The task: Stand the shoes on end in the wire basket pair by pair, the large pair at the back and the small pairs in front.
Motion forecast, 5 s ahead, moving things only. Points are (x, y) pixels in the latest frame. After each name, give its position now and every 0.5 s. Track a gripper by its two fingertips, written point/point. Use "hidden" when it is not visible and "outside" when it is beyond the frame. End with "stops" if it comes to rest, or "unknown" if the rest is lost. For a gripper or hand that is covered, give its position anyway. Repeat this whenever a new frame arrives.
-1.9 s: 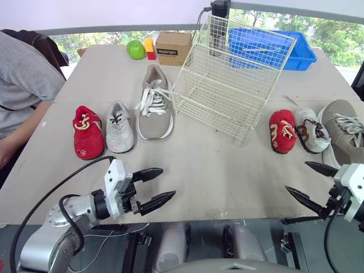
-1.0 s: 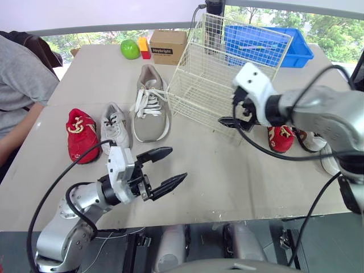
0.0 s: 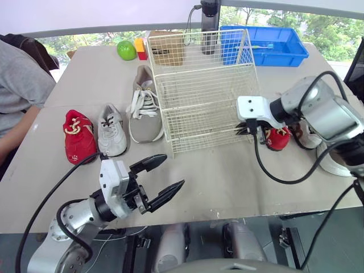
cream wire basket: (204, 90) (215, 82) (217, 82) (220, 81) stops
large grey sneaker: (342, 137) (342, 137) (342, 137) (342, 137) (342, 137) (341, 135) (346, 89) (351, 26) (248, 102) (206, 128) (208, 112)
left gripper: (168, 155)/(185, 180) (167, 154)/(183, 179) (171, 151)/(187, 176) (194, 142)/(207, 168) (210, 142)/(221, 168) (224, 142)/(239, 171) (224, 118)/(240, 140) (220, 86)/(236, 98) (143, 20)/(157, 25) (201, 103)/(202, 124) (195, 101)/(198, 104)
right gripper: (235, 126)/(235, 134) (234, 121)/(234, 128) (253, 101)/(247, 122) (326, 93)/(302, 112) (350, 142)/(336, 146) (352, 144)/(345, 150) outside outside (298, 86)/(294, 94) (256, 84)/(257, 102) (276, 56)/(271, 85)

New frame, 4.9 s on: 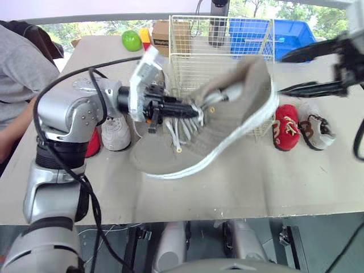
large grey sneaker: (209, 121) (204, 76) (199, 40) (198, 38) (202, 39) (211, 43) (212, 42) (231, 22) (242, 19) (239, 40) (243, 45)
left gripper: (197, 110)/(199, 114) (190, 64)/(193, 66) (184, 27)/(189, 27) (183, 26)/(187, 26) (187, 28)/(191, 29) (196, 35)/(200, 37) (190, 24)/(213, 31) (181, 74)/(203, 84) (172, 118)/(189, 130) (162, 118)/(180, 134) (152, 111)/(171, 129)
right gripper: (280, 59)/(277, 92) (259, 41)/(245, 59) (240, 27)/(216, 32) (231, 28)/(202, 33) (231, 24)/(200, 29) (228, 19)/(218, 21) (227, 13)/(223, 16) outside outside (250, 25)/(247, 29) (260, 35)/(250, 41)

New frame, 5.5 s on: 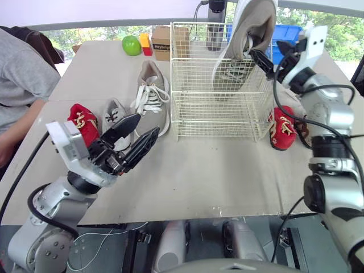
large grey sneaker: (151, 104) (151, 104) (151, 104) (156, 103) (141, 61) (157, 47) (183, 44) (203, 41) (202, 44) (202, 46) (201, 46)
left gripper: (140, 114)/(160, 127) (140, 100)/(151, 106) (137, 88)/(141, 89) (148, 97)/(150, 98) (128, 59)/(130, 61) (141, 45)/(144, 47) (165, 40)/(170, 43) (178, 42)/(186, 46) (146, 78)/(163, 79) (114, 113)/(140, 112) (125, 133)/(150, 138)
right gripper: (277, 42)/(250, 51) (261, 73)/(245, 100) (247, 101)/(237, 142) (245, 105)/(230, 146) (244, 101)/(228, 139) (264, 93)/(242, 126) (289, 84)/(260, 112) (305, 78)/(272, 103) (286, 85)/(258, 112) (266, 92)/(245, 122) (274, 104)/(256, 130)

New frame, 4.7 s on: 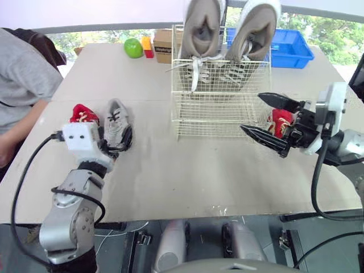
small white shoe: (310, 129) (310, 129) (310, 129) (310, 129) (310, 129) (306, 157) (218, 167) (217, 155) (216, 142) (215, 109) (217, 71)
left gripper: (101, 127)/(130, 126) (141, 136)/(163, 147) (180, 146)/(196, 168) (204, 149)/(217, 177) (205, 141)/(218, 166) (219, 122)/(229, 140) (220, 139)/(223, 151) (216, 138)/(219, 146) (213, 136)/(216, 141) (211, 115)/(214, 117) (212, 84)/(216, 85)
right gripper: (258, 94)/(240, 126) (285, 111)/(266, 134) (313, 127)/(292, 141) (328, 137)/(311, 145) (322, 139)/(318, 142) (348, 152)/(345, 162) (246, 140)/(254, 151) (248, 124)/(252, 143) (250, 107)/(249, 135) (248, 87)/(239, 112) (242, 71)/(223, 86)

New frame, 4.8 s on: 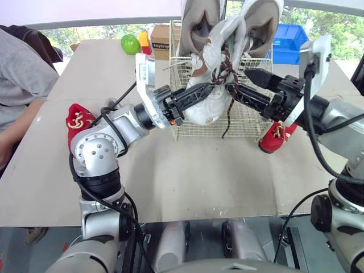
small white shoe: (216, 72) (218, 71) (219, 67) (258, 20) (250, 55) (245, 77) (244, 80) stops
left gripper: (211, 84)/(215, 85) (214, 84)/(218, 85) (201, 80)/(217, 86) (184, 125)/(197, 142) (180, 130)/(195, 149) (177, 133)/(193, 153) (166, 135)/(184, 152) (122, 139)/(144, 141) (115, 129)/(128, 128) (119, 119)/(122, 120) (114, 120)/(117, 122)
right gripper: (244, 71)/(225, 86) (239, 72)/(220, 85) (239, 69)/(231, 76) (280, 9)/(275, 16) (268, 51)/(264, 57) (261, 77)/(255, 87) (258, 80)/(246, 101) (238, 90)/(228, 125) (224, 109)/(216, 151) (221, 122)/(214, 166) (225, 123)/(217, 166)

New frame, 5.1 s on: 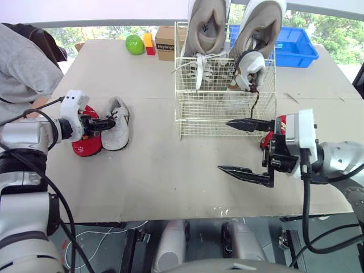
small white shoe: (116, 125) (135, 93) (158, 74) (182, 56) (202, 46) (205, 66) (197, 74) (205, 82) stops
left gripper: (114, 121)/(116, 123) (125, 90)/(128, 92) (146, 73)/(150, 76) (167, 57)/(171, 60) (185, 48)/(191, 53) (192, 69)/(197, 78) (179, 78)/(189, 88) (170, 93)/(197, 108) (190, 120)/(212, 143) (205, 143)/(224, 172) (204, 143)/(224, 173)
right gripper: (226, 123)/(217, 166) (230, 123)/(220, 165) (249, 113)/(234, 152) (269, 102)/(249, 138) (284, 94)/(259, 128) (282, 99)/(257, 133) (279, 102)/(255, 135) (279, 107)/(256, 137) (279, 122)/(256, 140) (280, 135)/(260, 141) (280, 136)/(272, 139)

